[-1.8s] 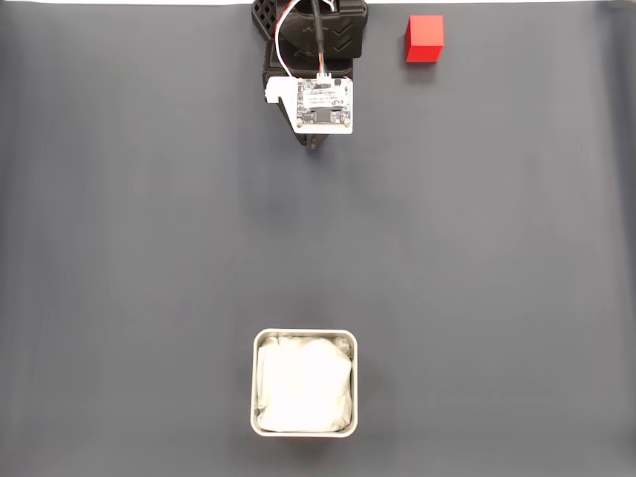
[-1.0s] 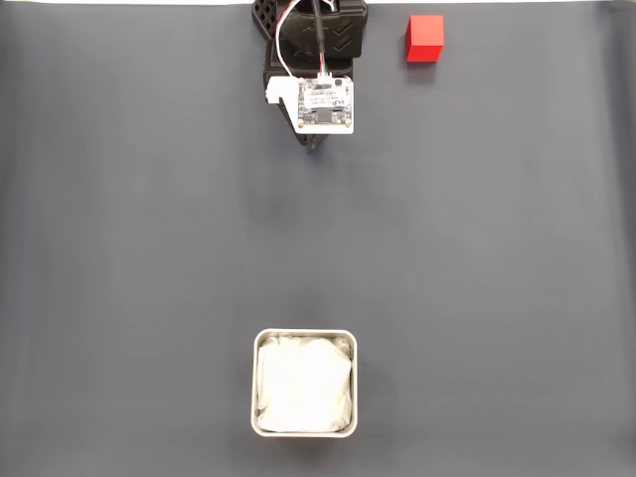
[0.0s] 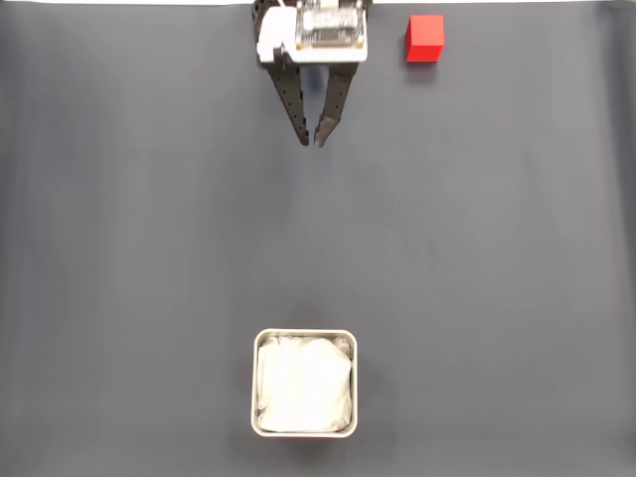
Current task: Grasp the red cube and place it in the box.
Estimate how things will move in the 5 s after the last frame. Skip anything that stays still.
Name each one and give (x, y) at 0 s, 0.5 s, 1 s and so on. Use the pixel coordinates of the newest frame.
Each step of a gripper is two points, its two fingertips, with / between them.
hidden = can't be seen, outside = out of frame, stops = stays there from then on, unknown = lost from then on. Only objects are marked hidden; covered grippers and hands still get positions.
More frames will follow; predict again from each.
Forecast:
black robot gripper: (305, 144)/(318, 146) (307, 156)/(320, 159) (307, 163)/(321, 166) (334, 164)/(348, 166) (372, 152)/(385, 151) (408, 137)/(420, 133) (441, 107)/(452, 100) (457, 83)/(467, 75) (460, 58)/(469, 47) (457, 37)/(465, 25) (454, 16)/(461, 3)

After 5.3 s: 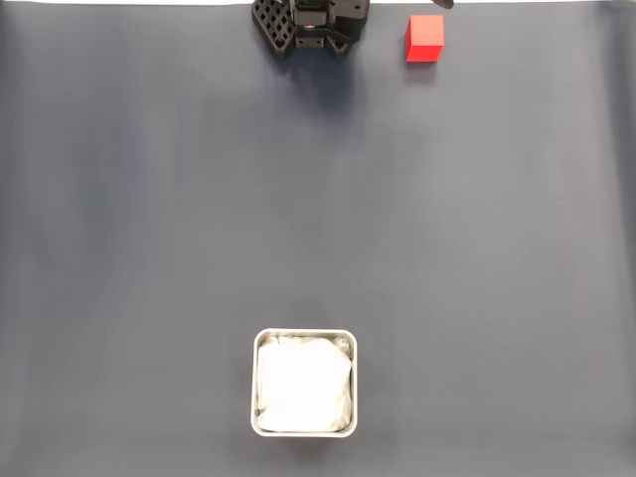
black robot gripper: (449, 8)/(455, 0) outside outside (431, 15)/(432, 0) (428, 25)/(429, 0) (423, 43)/(424, 0) (421, 61)/(422, 1) (421, 71)/(422, 4) (424, 74)/(424, 8) (423, 76)/(423, 18) (424, 74)/(424, 26)

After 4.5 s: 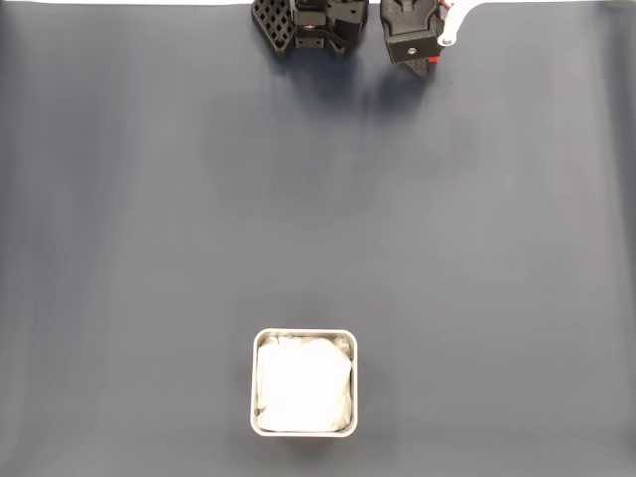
red cube: (424, 39) (424, 43) (424, 46) (433, 45) (456, 39) (473, 51) (480, 84) (469, 130) (443, 186) (415, 249) (366, 303)
black robot gripper: (423, 76)/(423, 18) (424, 74)/(424, 26) (426, 72)/(426, 33) (435, 69)/(436, 34) (457, 64)/(459, 27) (471, 78)/(479, 40) (471, 111)/(491, 77) (453, 157)/(484, 129) (423, 211)/(461, 191) (394, 270)/(434, 256) (344, 320)/(387, 313)

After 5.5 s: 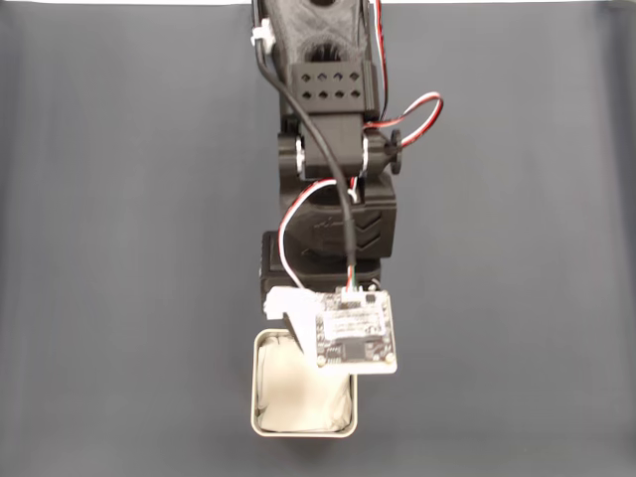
black robot gripper: (305, 354)/(349, 354) (283, 375)/(327, 378) (280, 379)/(324, 382) (278, 383)/(322, 387) (275, 384)/(377, 385) (273, 383)/(397, 381) (272, 383)/(392, 384) (275, 365)/(367, 367) (288, 278)/(303, 281) (300, 186)/(311, 188) (305, 143)/(314, 147)

